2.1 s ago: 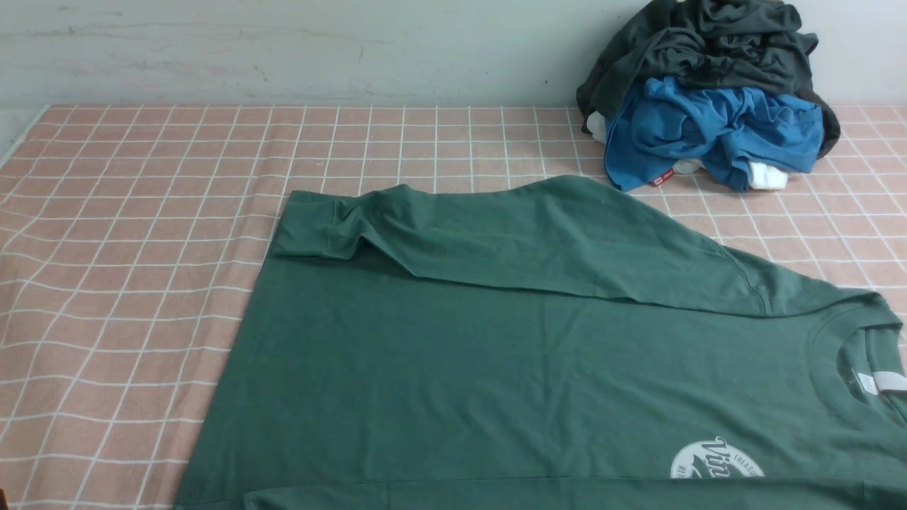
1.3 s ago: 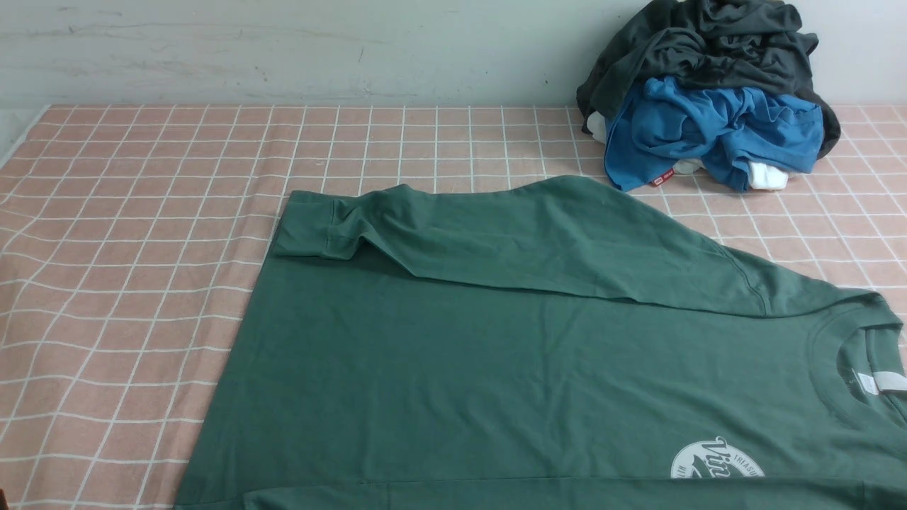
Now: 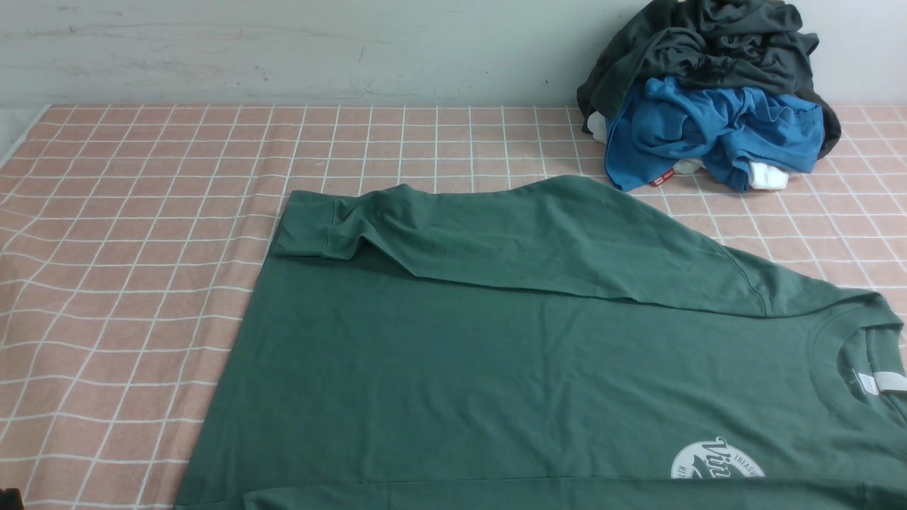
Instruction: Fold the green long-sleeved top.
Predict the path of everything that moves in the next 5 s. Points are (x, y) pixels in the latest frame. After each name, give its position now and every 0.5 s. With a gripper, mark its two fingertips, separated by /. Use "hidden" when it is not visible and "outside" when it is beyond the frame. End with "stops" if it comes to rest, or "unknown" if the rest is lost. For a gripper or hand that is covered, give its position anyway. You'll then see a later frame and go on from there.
robot's left gripper: (15, 506)/(15, 506) (69, 483)/(69, 483) (60, 462)/(60, 462) (53, 420)/(53, 420) (211, 499)/(217, 505) (233, 500)/outside (251, 502)/outside (281, 404)/(284, 406) (313, 258)/(318, 263) (265, 284)/(299, 302) (282, 215)/(317, 226)
robot's right gripper: outside outside outside outside outside outside outside (806, 501)/(806, 501) (820, 468)/(820, 468) (831, 422)/(831, 422) (800, 370)/(800, 370)

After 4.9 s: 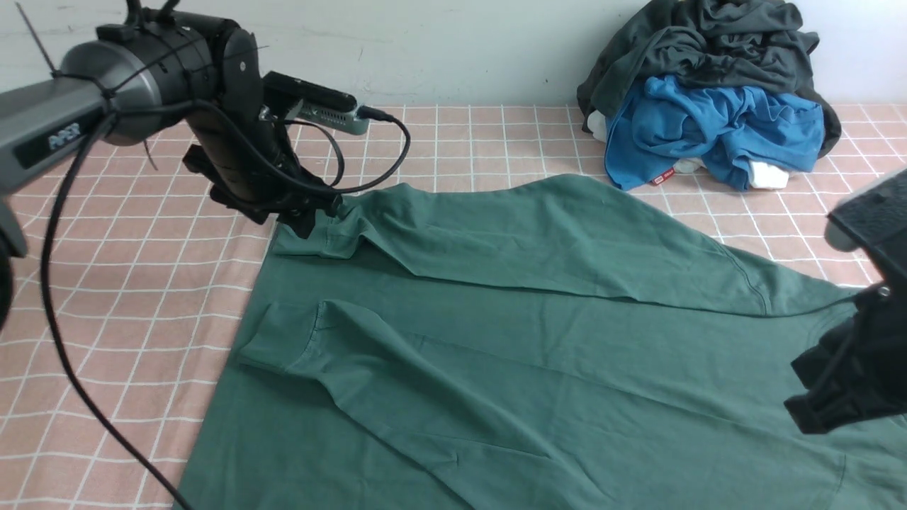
green long-sleeved top: (531, 371) (531, 371) (531, 371) (530, 369) (529, 374) (530, 379) (530, 380) (530, 380) (530, 380) (530, 380) (513, 386)
robot's left gripper: (270, 216)/(306, 228) (276, 237)/(311, 244) (296, 243)/(306, 245) (280, 215)/(283, 215) (206, 308)/(209, 308) (192, 446)/(203, 448) (197, 498)/outside outside outside outside outside
robot's right gripper: (812, 371)/(812, 371) (789, 376)/(789, 376) (783, 382)/(783, 382) (781, 375)/(781, 375) (768, 394)/(768, 394) (749, 416)/(749, 416) outside outside outside outside outside

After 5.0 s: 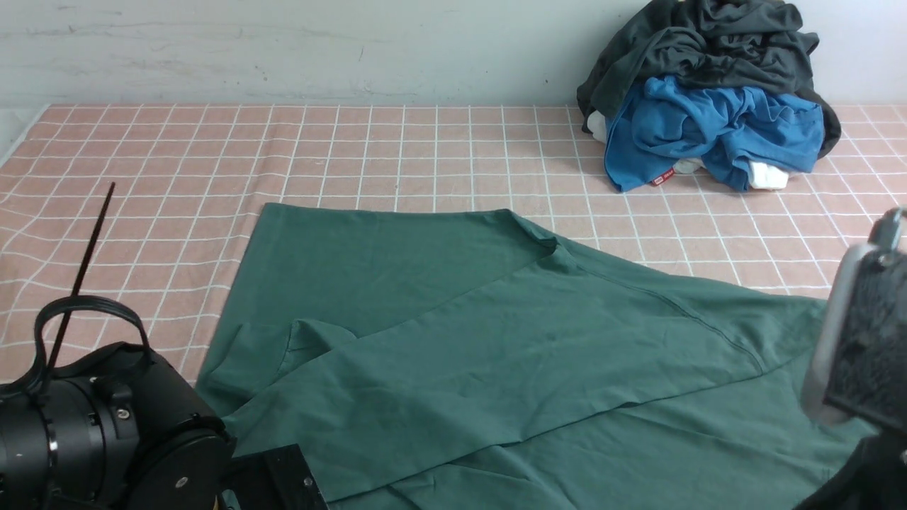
green long-sleeved top: (512, 387) (509, 389) (507, 390) (507, 390) (513, 363) (527, 296) (527, 268) (523, 279) (522, 283) (520, 278) (519, 275)
robot's left gripper: outside outside outside outside (234, 454)/(235, 455) (227, 198)/(229, 200) (264, 163)/(265, 164) (245, 174)/(255, 183) (232, 123)/(267, 138) (322, 151)/(323, 151) (343, 252)/(343, 252)
robot's right gripper: outside outside/(787, 503) outside outside (795, 451)/(795, 447) (778, 216)/(780, 213) (707, 215)/(709, 213) (698, 209)/(712, 200) (607, 198)/(633, 187) (561, 216)/(586, 209) (704, 150)/(733, 142)

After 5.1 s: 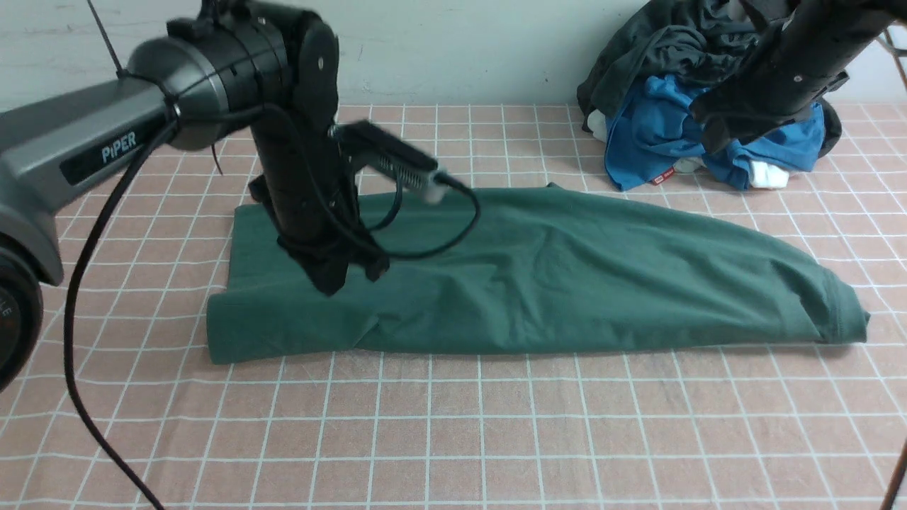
green long-sleeved top: (519, 275) (519, 275) (521, 274) (524, 274) (527, 273) (527, 273) (547, 271) (566, 262) (506, 258) (483, 280) (482, 281)
robot's left gripper: (332, 283)/(332, 283) (254, 364)/(254, 364) (312, 303)/(312, 303) (268, 363)/(268, 363) (243, 341)/(243, 341) (246, 340)/(246, 340) (244, 335)/(244, 335) (198, 207)/(198, 207) (160, 159)/(160, 159) (158, 153)/(158, 153) (155, 162)/(155, 162)
robot's right gripper: (706, 147)/(735, 140) (709, 324)/(738, 318) (776, 319)/(809, 314) (798, 320)/(831, 313) (869, 263)/outside (840, 321)/(894, 325) (862, 300)/(866, 300) outside (468, 122)/(471, 120) (358, 225)/(372, 217) (438, 156)/(471, 138)

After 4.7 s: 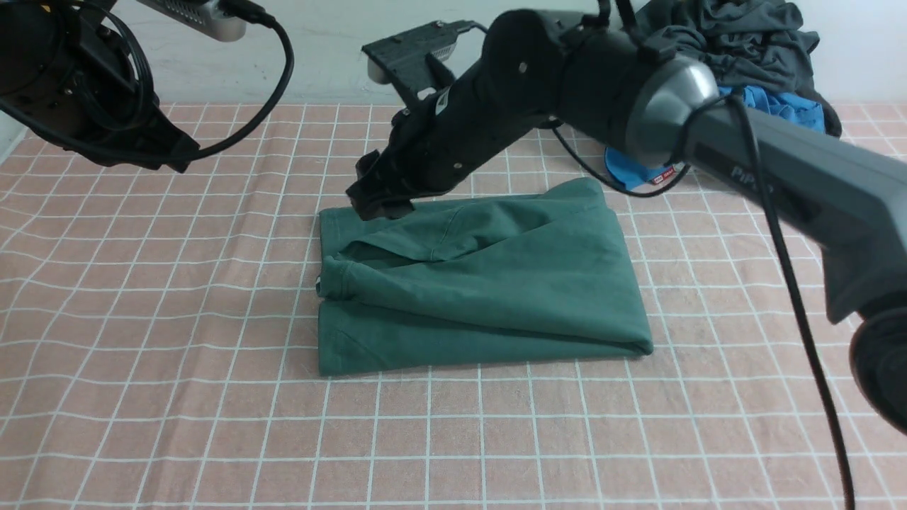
robot's left gripper: (158, 152)/(158, 152) (91, 209)/(91, 209) outside outside outside outside outside outside outside outside outside
robot's right gripper: (359, 206)/(394, 189) (507, 91)/(526, 81) (652, 101)/(652, 101) (852, 56)/(852, 56) outside outside outside outside outside stops

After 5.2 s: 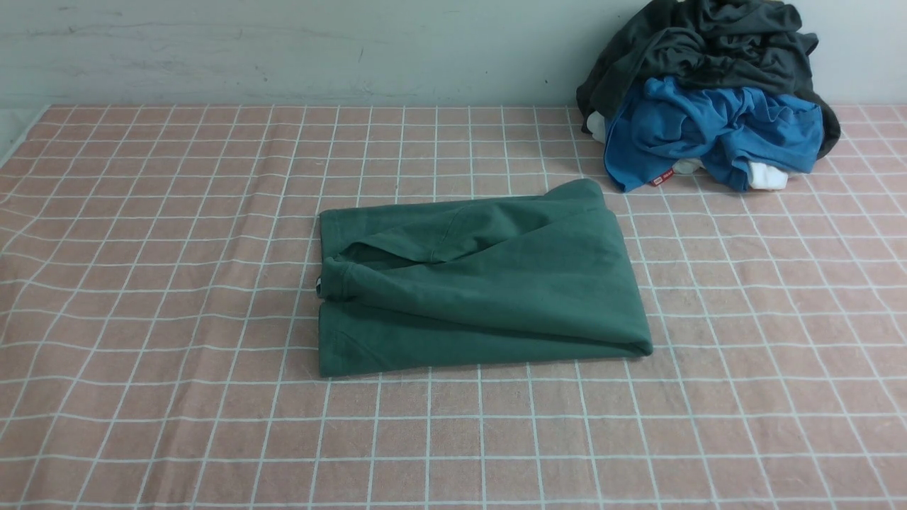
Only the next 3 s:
robot's left gripper: outside outside (6, 508)/(6, 508) stops

